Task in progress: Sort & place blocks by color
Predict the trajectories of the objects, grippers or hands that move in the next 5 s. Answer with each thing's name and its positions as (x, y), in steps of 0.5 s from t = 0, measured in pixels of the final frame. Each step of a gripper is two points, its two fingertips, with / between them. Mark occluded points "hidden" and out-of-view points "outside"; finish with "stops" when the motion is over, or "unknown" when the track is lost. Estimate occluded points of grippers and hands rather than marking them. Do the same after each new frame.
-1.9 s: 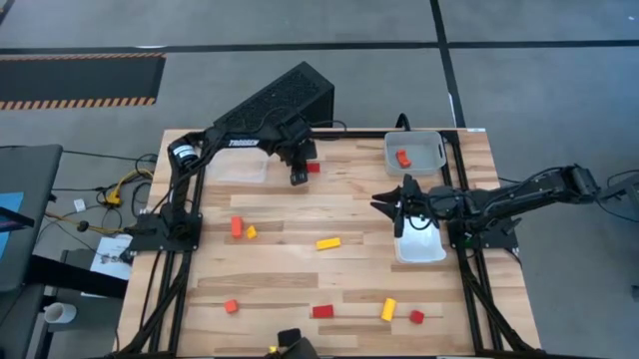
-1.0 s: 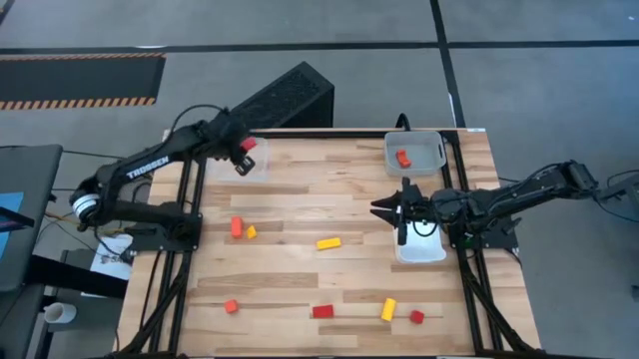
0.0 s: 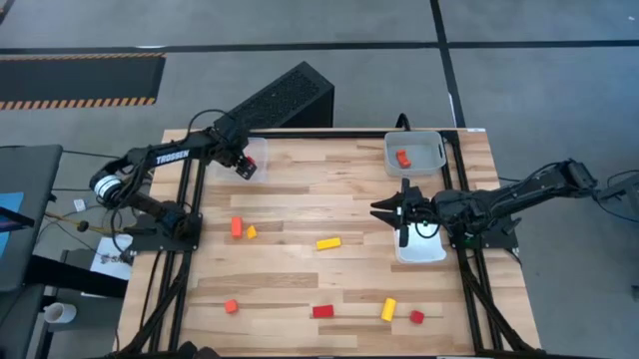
long yellow block: (329, 243) (329, 243) (329, 243) (329, 243) (328, 242) (335, 243) (367, 234) (406, 234) (416, 230) stops
robot's left gripper: (237, 158)/(247, 165) (254, 132)/(262, 144) (269, 154)/(274, 167) (275, 165)/(279, 178) (278, 174)/(281, 188) (276, 166)/(280, 179) stops
robot's right gripper: (370, 213)/(371, 205) (369, 202)/(371, 195) (350, 209)/(352, 202) (330, 242)/(332, 225) (329, 252)/(330, 235) (333, 247)/(334, 242) (363, 238)/(364, 233) (408, 234)/(412, 228) (412, 234)/(417, 230) (410, 230)/(417, 226) (407, 236)/(416, 229)

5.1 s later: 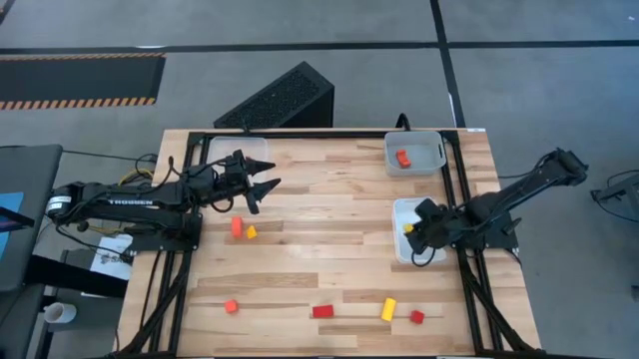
robot's right gripper: (404, 234)/(412, 226) (375, 226)/(380, 214) (344, 251)/(348, 235) (340, 245)/(342, 230) (336, 249)/(339, 235) (349, 261)/(351, 246) (378, 286)/(380, 272) (401, 316)/(404, 301) (416, 328)/(420, 314) (420, 326)/(424, 313) (411, 317)/(416, 305)

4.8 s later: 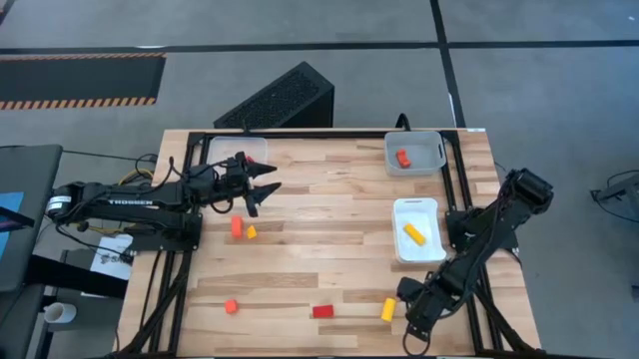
yellow cylinder block: (388, 309) (388, 309) (388, 309) (388, 309) hidden hidden hidden hidden (391, 242) (419, 221) hidden
robot's right gripper: (418, 323)/(423, 311) (398, 306)/(404, 293) (385, 312)/(390, 287) (394, 314)/(383, 289) (398, 317)/(383, 297) (396, 311)/(383, 297) (390, 305)/(385, 298) (369, 295)/(366, 287) (391, 247)/(391, 238) (418, 227)/(424, 221) (416, 230)/(427, 220)

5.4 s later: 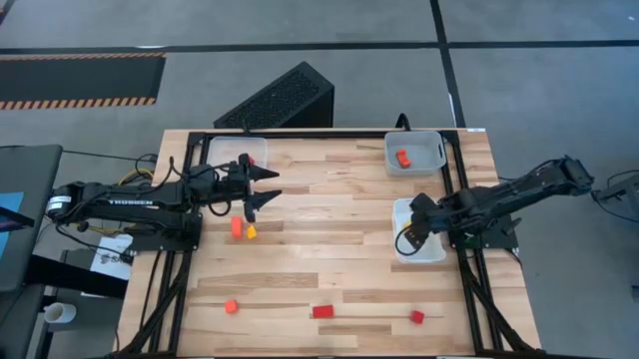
robot's left gripper: (279, 174)/(282, 190) (280, 181)/(282, 196) (260, 200)/(265, 214) (250, 216)/(254, 229) (247, 218)/(252, 232) (228, 211)/(240, 222) (227, 211)/(243, 221) (226, 214)/(242, 225) (226, 226)/(241, 234) (224, 228)/(235, 235) (230, 229)/(234, 233)
robot's right gripper: (410, 232)/(421, 222) (381, 222)/(390, 209) (382, 227)/(390, 213) (381, 230)/(388, 217) (379, 233)/(386, 219) stops

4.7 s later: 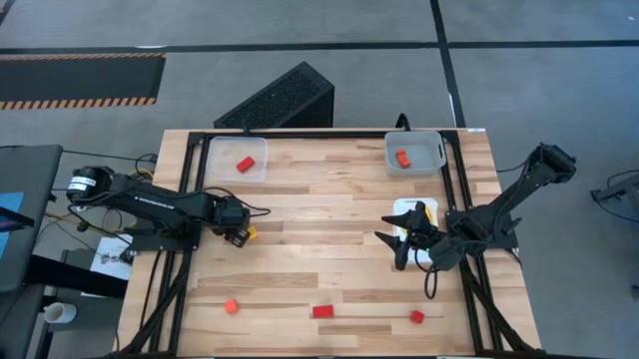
orange rectangular block: hidden hidden (269, 216) (300, 212) (313, 214) (321, 212) (321, 208) (322, 212) (322, 212) (324, 208) (352, 189)
robot's left gripper: (229, 229)/(235, 232) (237, 229)/(240, 233) (268, 217)/(271, 222) (302, 214)/(302, 220) (322, 223)/(322, 229) (325, 207)/(326, 213) (325, 209)/(326, 216) (325, 215)/(325, 222) (325, 216)/(325, 223) (323, 208)/(324, 221) (311, 198)/(314, 213)
robot's right gripper: (375, 233)/(382, 218) (375, 234)/(382, 219) (375, 233)/(382, 218) (350, 227)/(356, 212) (340, 223)/(343, 206) (340, 222)/(340, 206) (326, 214)/(327, 198) (316, 218)/(316, 202) (314, 215)/(314, 207) (315, 214)/(315, 206) (339, 187)/(343, 180)

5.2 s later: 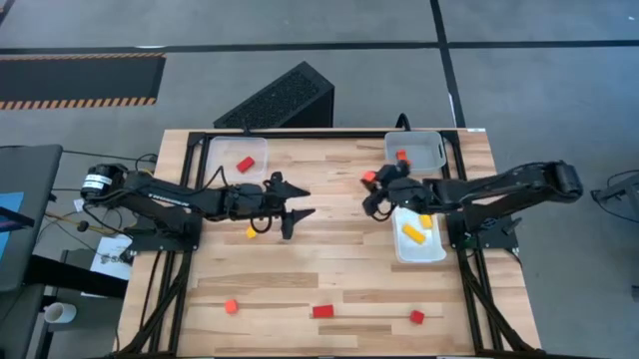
orange rectangular block: (369, 178) (399, 160) hidden (416, 160) (417, 160) (417, 160) hidden (417, 160) stops
robot's left gripper: (311, 194)/(315, 208) (312, 175)/(317, 189) (312, 179)/(317, 193) (312, 179)/(317, 193) (312, 180)/(317, 195) (312, 180)/(317, 195) (312, 180)/(317, 195) (312, 181)/(317, 195) (312, 181)/(317, 196) (313, 179)/(318, 193) (314, 184)/(318, 199)
robot's right gripper: (361, 179)/(367, 174) (404, 155)/(412, 152) (412, 153)/(420, 150) (406, 157)/(419, 153) (398, 148)/(412, 143) (390, 150)/(401, 143) (377, 191)/(382, 179) (378, 242)/(379, 228) (393, 282)/(397, 268) (400, 312)/(404, 295) (415, 323)/(421, 306)

